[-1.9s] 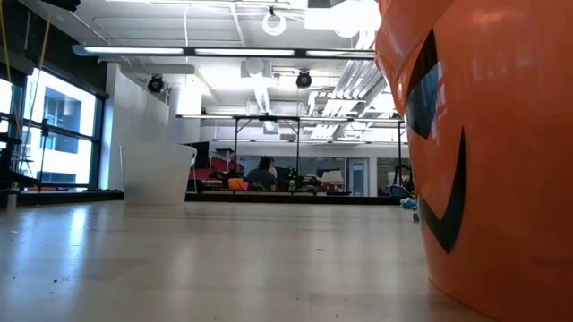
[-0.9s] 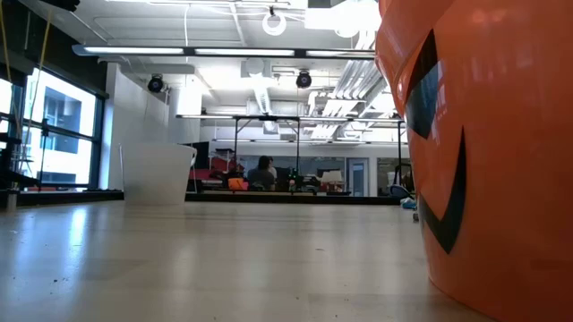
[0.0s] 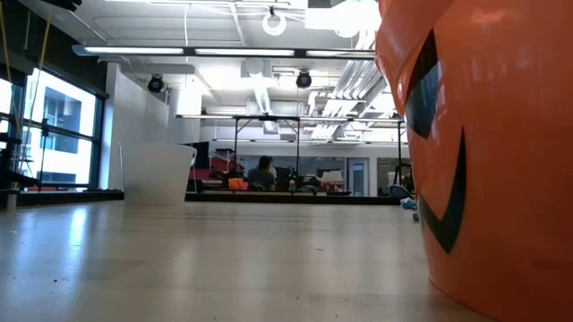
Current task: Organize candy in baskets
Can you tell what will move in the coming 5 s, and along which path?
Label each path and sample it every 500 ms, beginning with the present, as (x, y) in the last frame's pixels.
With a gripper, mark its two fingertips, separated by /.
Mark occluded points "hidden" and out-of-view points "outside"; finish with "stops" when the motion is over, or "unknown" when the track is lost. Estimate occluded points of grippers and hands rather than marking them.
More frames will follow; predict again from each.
robot's right gripper: outside outside (565, 213)/(566, 213) (466, 47)/(467, 47) outside outside (448, 66)/(484, 75) (462, 103)/(485, 100) (482, 129)/(470, 130) (530, 221)/(507, 216) (539, 263)/(511, 254)

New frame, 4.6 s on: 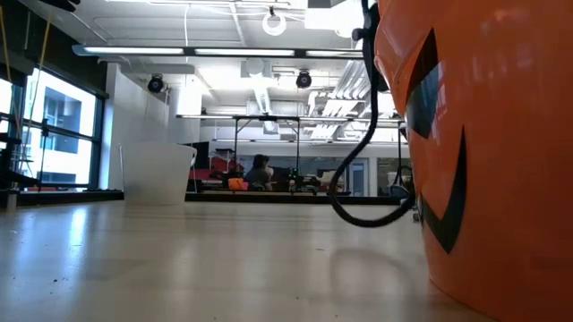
robot's right gripper: (532, 230)/(508, 223) (540, 265)/(512, 256) (540, 260)/(537, 259) (507, 162)/(506, 162) outside outside (439, 55)/(475, 67) (397, 148)/(432, 150) (418, 197)/(451, 197) (419, 212)/(450, 215) (412, 238)/(441, 242)

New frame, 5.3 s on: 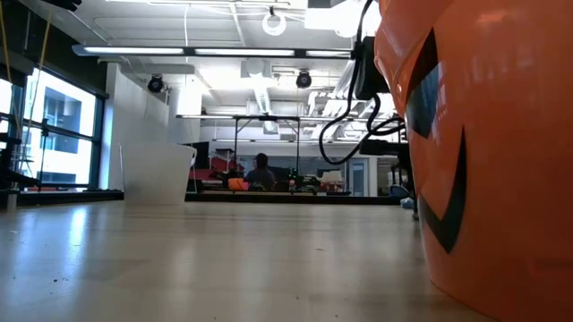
small dark wrapped candy: (418, 216) (411, 188) hidden hidden hidden hidden hidden hidden hidden hidden hidden
robot's right gripper: (425, 241)/(434, 242) (412, 206)/(414, 207) (383, 95)/(385, 96) outside outside (459, 39)/(495, 67) (455, 117)/(461, 121) (474, 176)/(473, 172) (480, 208)/(476, 204) (465, 215)/(460, 212) (497, 226)/(491, 222)

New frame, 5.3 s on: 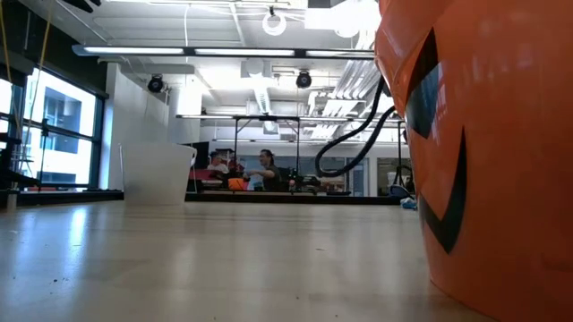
orange jack-o'-lantern bucket: (506, 148) (506, 148) (506, 148) (506, 148) (506, 148) (510, 145) (517, 145) (517, 150) (517, 150) (509, 148) (486, 143)
robot's left gripper: (94, 12)/(101, 7) (102, 14)/(108, 9) (102, 12)/(107, 8) (91, 8)/(95, 6) (71, 8)/(75, 5) stops
robot's right gripper: (498, 244)/(492, 242) (496, 250)/(495, 250) (478, 186)/(478, 186) outside outside outside (408, 106)/(438, 114) (467, 94)/(499, 102) (510, 102)/(511, 103) (509, 116)/(510, 116) (411, 72)/(411, 73)

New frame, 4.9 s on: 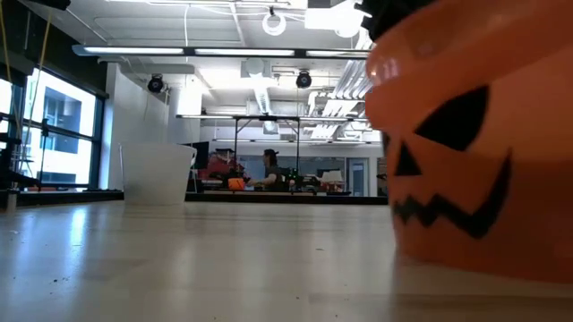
orange jack-o'-lantern bucket: (491, 143) (466, 143) stops
robot's left gripper: (68, 8)/(71, 5) (68, 8)/(71, 5) (68, 8)/(71, 5) (68, 8)/(71, 5) (68, 7)/(71, 4) outside outside stops
robot's right gripper: (434, 89)/(434, 89) outside outside (354, 20)/(354, 20) (404, 112)/(404, 112) (441, 166)/(441, 166) (444, 207)/(454, 208) (464, 216)/(489, 218) (456, 222)/(480, 226) (430, 216)/(451, 223) (433, 231)/(455, 236)

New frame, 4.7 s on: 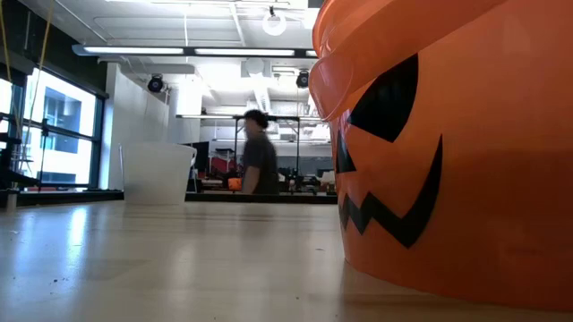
robot's right gripper: (429, 216)/(450, 222) (437, 233)/(458, 238) (443, 229)/(445, 229) (393, 163)/(394, 164) outside (430, 48)/(472, 57) (432, 70)/(476, 74) (490, 136)/(522, 125) (497, 156)/(533, 155) (518, 178)/(554, 175) (502, 187)/(536, 186)

